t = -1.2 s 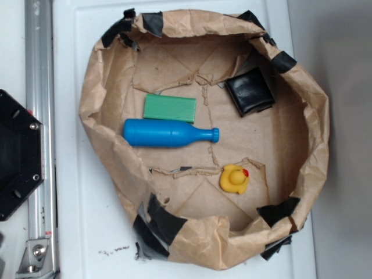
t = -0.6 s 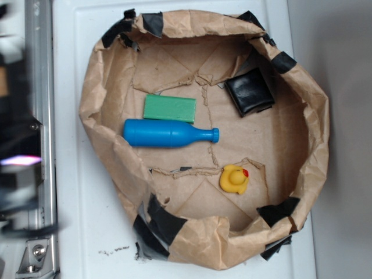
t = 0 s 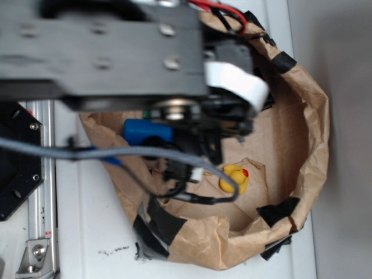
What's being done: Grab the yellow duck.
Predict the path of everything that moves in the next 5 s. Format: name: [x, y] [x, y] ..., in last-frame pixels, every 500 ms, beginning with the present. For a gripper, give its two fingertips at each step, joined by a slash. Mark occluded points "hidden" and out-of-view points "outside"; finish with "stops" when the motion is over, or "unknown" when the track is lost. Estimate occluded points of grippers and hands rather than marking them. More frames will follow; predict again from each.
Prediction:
yellow rubber duck: [234, 179] [234, 179] hidden [234, 179] [234, 179] hidden hidden hidden hidden hidden [240, 144]
black robot gripper: [189, 96]/[185, 141] [233, 102]/[227, 145] [234, 124]/[227, 167] [237, 132]/[231, 175] [238, 131]/[233, 175] [239, 141]/[233, 178] [239, 151]/[233, 182] [239, 161]/[234, 185] [236, 146]/[230, 171] [237, 129]/[233, 153] [244, 132]/[239, 156]

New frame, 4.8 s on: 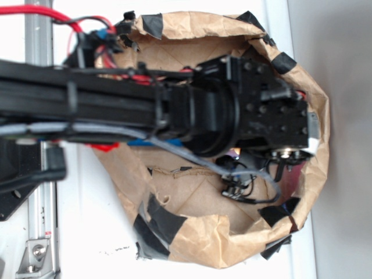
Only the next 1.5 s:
yellow rubber duck: [239, 145] [239, 143] [230, 144] [235, 161]
black robot gripper: [244, 133]/[239, 157] [243, 131]/[239, 155] [235, 130]/[231, 156] [242, 146]/[238, 176]

